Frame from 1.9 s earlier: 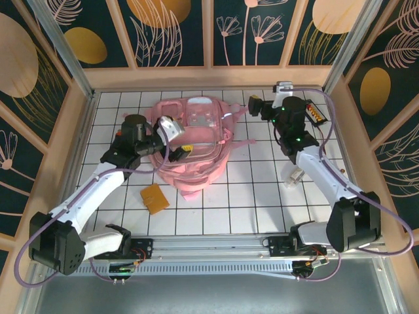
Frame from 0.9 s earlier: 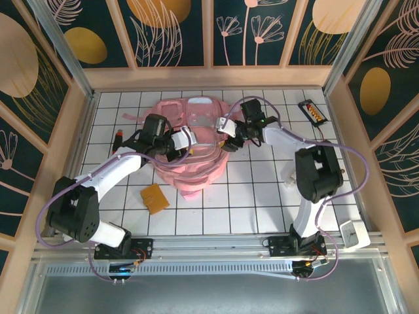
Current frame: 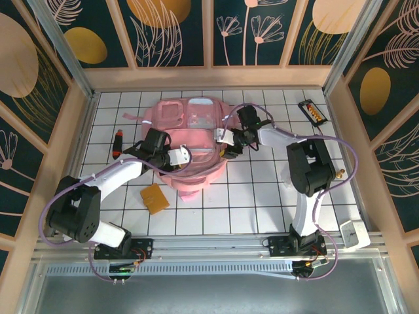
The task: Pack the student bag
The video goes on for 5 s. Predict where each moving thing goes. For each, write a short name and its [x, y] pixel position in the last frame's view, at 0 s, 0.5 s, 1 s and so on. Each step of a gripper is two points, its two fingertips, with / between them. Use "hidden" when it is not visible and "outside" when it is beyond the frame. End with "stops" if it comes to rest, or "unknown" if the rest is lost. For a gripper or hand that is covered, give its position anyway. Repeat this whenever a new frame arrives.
pink backpack: [187, 143] [187, 143] [187, 143] [187, 143] [187, 143] [187, 143] [187, 143] [190, 142] [194, 142] [198, 141] [200, 140]
robot's left gripper: [178, 159]/[179, 164] [178, 159]/[178, 159] [178, 155]/[178, 155] [178, 155]/[178, 155] [180, 155]/[180, 156] [180, 157]/[180, 157] [180, 157]/[181, 157] [181, 156]/[181, 156] [195, 159]/[195, 159] [206, 152]/[207, 152] [197, 133]/[204, 140]
robot's right gripper: [220, 154]/[220, 143] [215, 153]/[216, 137] [215, 151]/[215, 141] [218, 157]/[217, 143] [214, 153]/[215, 141] [216, 154]/[216, 147] [219, 154]/[219, 154] [219, 156]/[219, 156] [214, 159]/[214, 159] [203, 165]/[203, 165] [207, 154]/[210, 148]

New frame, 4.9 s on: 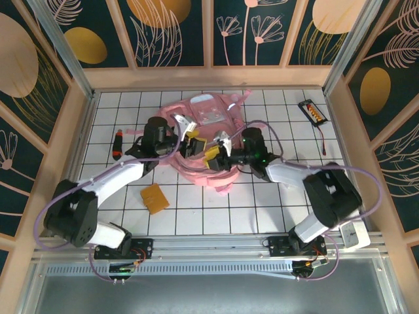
pink backpack: [200, 140] [199, 139] [199, 139] [199, 138] [198, 136] [197, 135] [196, 133] stops
robot's left gripper: [199, 134]/[206, 141] [204, 160]/[212, 162] [207, 161]/[218, 161] [207, 162]/[217, 161] [206, 161]/[214, 159] [202, 159]/[203, 159] [195, 156]/[203, 153] [197, 157]/[206, 155] [200, 159]/[210, 158] [199, 159]/[209, 157] [201, 156]/[210, 154]
robot's right gripper: [204, 161]/[206, 155] [225, 139]/[231, 146] [219, 143]/[223, 150] [213, 145]/[216, 152] [216, 147]/[218, 152] [221, 146]/[221, 148] [219, 136]/[221, 146] [227, 135]/[230, 142] [222, 136]/[224, 141] [217, 132]/[218, 135] [211, 135]/[211, 136]

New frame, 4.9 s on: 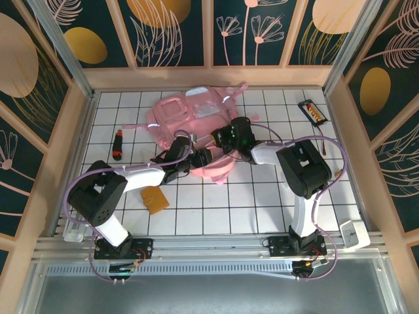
robot's left gripper: [200, 157]/[209, 155] [199, 153]/[209, 150] [196, 150]/[196, 150] [197, 150]/[205, 153] [205, 150]/[212, 152] [206, 150]/[215, 151] [201, 148]/[211, 148] [195, 148]/[205, 147] [196, 146]/[196, 146] [200, 148]/[200, 149] [203, 152]/[209, 157]

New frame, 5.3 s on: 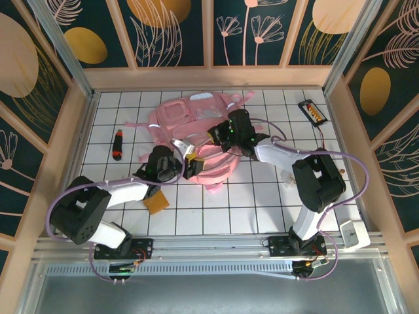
pink backpack: [196, 137] [196, 136] [195, 136] [191, 139] [188, 141] [189, 139] [190, 138] stops
robot's left gripper: [195, 154]/[204, 160] [192, 155]/[201, 162] [192, 154]/[198, 159] [193, 145]/[201, 152] [187, 145]/[197, 153] [189, 128]/[198, 141] [203, 135]/[214, 152] [211, 120]/[227, 135] [204, 134]/[220, 148] [211, 132]/[211, 132] [216, 123]/[216, 123]
robot's right gripper: [208, 134]/[208, 135] [208, 135]/[208, 136] [208, 136]/[208, 137] [204, 140]/[205, 141] [203, 140]/[203, 141] [208, 131]/[210, 137] [210, 131]/[213, 142] [247, 127]/[255, 140] [254, 131]/[261, 144] [223, 141]/[229, 147] [210, 157]/[216, 146]

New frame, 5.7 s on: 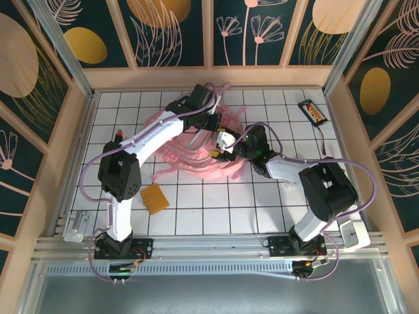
robot's left gripper: [217, 123]/[217, 123] [218, 123]/[219, 123] [219, 123]/[220, 123] [217, 124]/[218, 124] [216, 115]/[217, 115] [219, 109]/[219, 109] [220, 109]/[220, 109] [216, 113]/[216, 113] [215, 108]/[215, 108] [208, 107]/[208, 107] [193, 106]/[193, 106]
robot's right gripper: [211, 150]/[216, 135] [214, 151]/[218, 135] [215, 150]/[218, 134] [209, 154]/[210, 140] [203, 172]/[201, 159] [215, 160]/[222, 138] [208, 151]/[216, 129] [201, 159]/[204, 139] [208, 169]/[209, 150] [206, 170]/[206, 153] [204, 174]/[203, 156]

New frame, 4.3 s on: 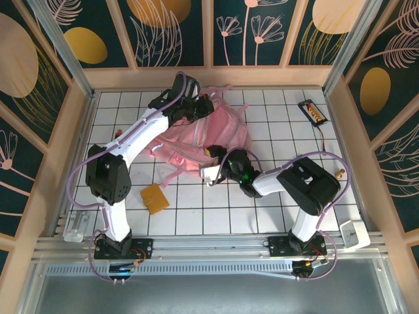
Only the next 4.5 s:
pink backpack: [200, 133] [192, 135] [188, 136] [189, 135] [190, 136] [190, 136] [190, 138] [189, 139] [192, 138] [194, 138]
white charger with cable: hidden hidden hidden [293, 176] [293, 176] [284, 170] [243, 145] [205, 135] hidden hidden
robot's left gripper: [211, 108]/[211, 108] [195, 105]/[195, 105] [193, 105]/[193, 105] [196, 104]/[196, 104] [200, 107]/[201, 107] [199, 108]/[200, 108] [202, 110]/[203, 110] [202, 111]/[202, 111] [199, 107]/[199, 107] [203, 108]/[204, 108]
robot's right gripper: [206, 171]/[206, 153] [204, 172]/[203, 154] [201, 175]/[204, 152] [214, 126]/[234, 122] [289, 166]/[305, 183] [293, 172]/[300, 179] [233, 129]/[241, 135] [200, 126]/[206, 131] [190, 120]/[204, 133] [205, 135]/[219, 139]

